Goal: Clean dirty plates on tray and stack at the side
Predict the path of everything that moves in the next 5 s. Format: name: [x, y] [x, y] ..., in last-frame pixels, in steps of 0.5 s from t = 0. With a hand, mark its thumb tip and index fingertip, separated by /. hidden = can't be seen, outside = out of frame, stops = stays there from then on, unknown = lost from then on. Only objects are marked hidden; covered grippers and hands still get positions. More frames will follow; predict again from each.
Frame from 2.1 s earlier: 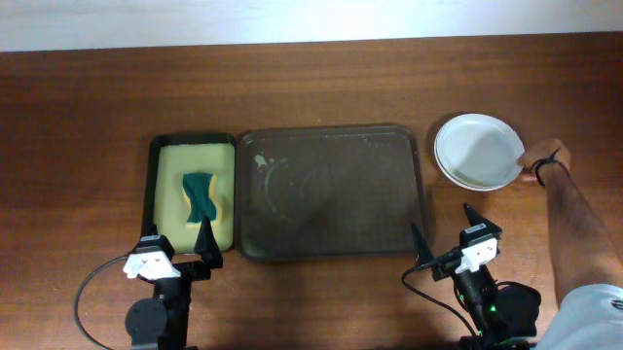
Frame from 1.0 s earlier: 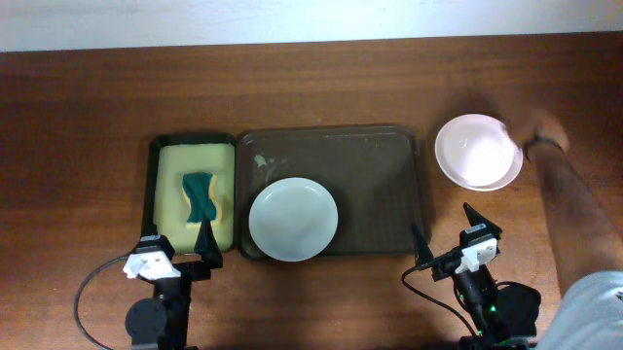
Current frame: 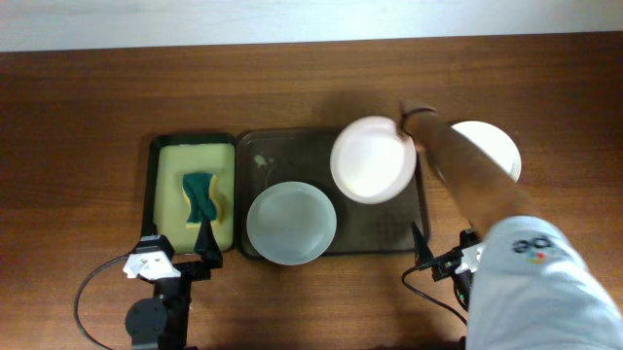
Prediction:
light blue plate: [291, 223] [291, 223] [291, 223] [291, 223] [291, 223] [291, 223] [291, 217] [291, 207] [291, 197] stops
pale pink plate: [373, 159] [381, 202] [383, 210] [385, 219] [387, 228] [387, 230] [386, 231] stops
white plate: [477, 158] [429, 113] [398, 113] [393, 128] [365, 135] [361, 139] [387, 149] [376, 150] [365, 151] stops
hand on the right: [400, 132]/[405, 125] [451, 112]/[458, 104] [415, 218]/[420, 216] [416, 194]/[421, 192] [403, 134]/[409, 130] [314, 188]/[326, 198] outside outside outside outside outside

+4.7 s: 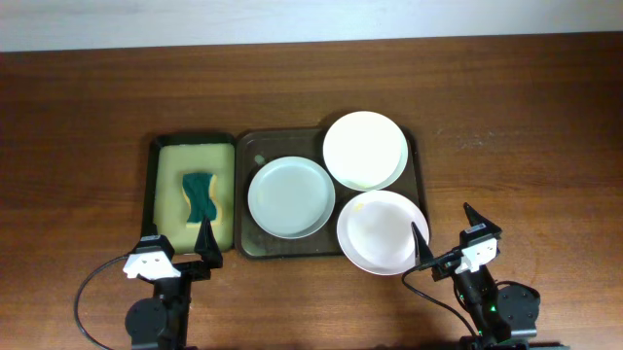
small wooden spoon: hidden hidden hidden hidden hidden hidden [293, 160] [242, 266] [344, 231] [374, 223] [336, 216]
paper cup of yellow sauce: hidden hidden hidden hidden hidden hidden hidden [214, 296] [192, 337] [188, 345] [228, 286]
hand on the right: outside outside outside outside outside outside [308, 161]/[312, 155] [253, 260]/[259, 265] [355, 222]/[355, 218] [388, 214]/[386, 206] [354, 209]/[355, 202]

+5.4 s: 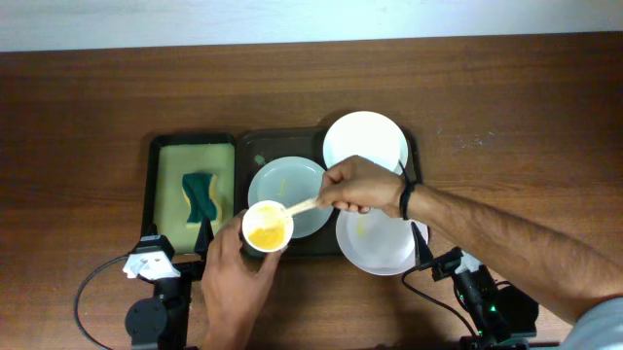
small wooden spoon: [297, 208] [367, 144] hidden hidden hidden hidden hidden hidden hidden hidden hidden
paper cup of yellow sauce: [267, 228] [159, 336] hidden hidden hidden hidden hidden hidden hidden hidden hidden
hand on the right: [318, 202]/[323, 197] [381, 144]/[383, 137] outside outside outside outside outside outside outside outside outside

